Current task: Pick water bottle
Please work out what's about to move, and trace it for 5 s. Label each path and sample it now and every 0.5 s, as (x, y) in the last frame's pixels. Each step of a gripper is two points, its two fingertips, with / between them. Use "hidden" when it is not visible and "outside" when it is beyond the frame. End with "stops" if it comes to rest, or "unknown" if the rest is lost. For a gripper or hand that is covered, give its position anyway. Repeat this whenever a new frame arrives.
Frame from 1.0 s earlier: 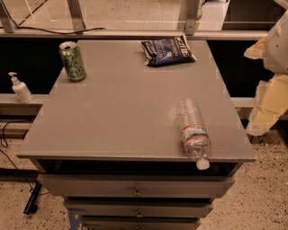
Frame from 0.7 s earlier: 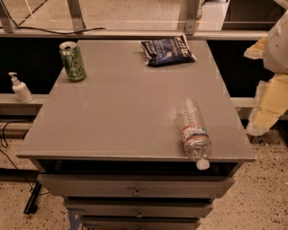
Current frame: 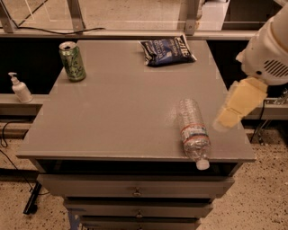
clear plastic water bottle: (194, 132) (194, 132) (194, 132) (194, 132) (194, 132) (194, 132) (194, 132) (195, 133) (195, 141) (196, 144) (196, 136)
robot gripper: (218, 128)/(238, 58) (181, 125)/(215, 66) (164, 124)/(198, 70) (169, 124)/(208, 77) (178, 128)/(229, 98) (163, 123)/(229, 110) (147, 117)/(216, 110) (140, 127)/(210, 116) (144, 137)/(198, 124) (152, 138)/(190, 126) (157, 129)/(187, 119)

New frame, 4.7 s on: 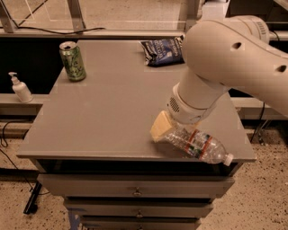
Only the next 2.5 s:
clear plastic water bottle: (196, 144) (196, 132) (195, 113) (192, 90) (193, 88) (181, 77)
robot gripper: (155, 138)/(187, 127) (158, 125)/(187, 115) (159, 105)/(186, 96) (158, 83)/(185, 73) (159, 79)/(185, 67) (152, 62)/(175, 54)

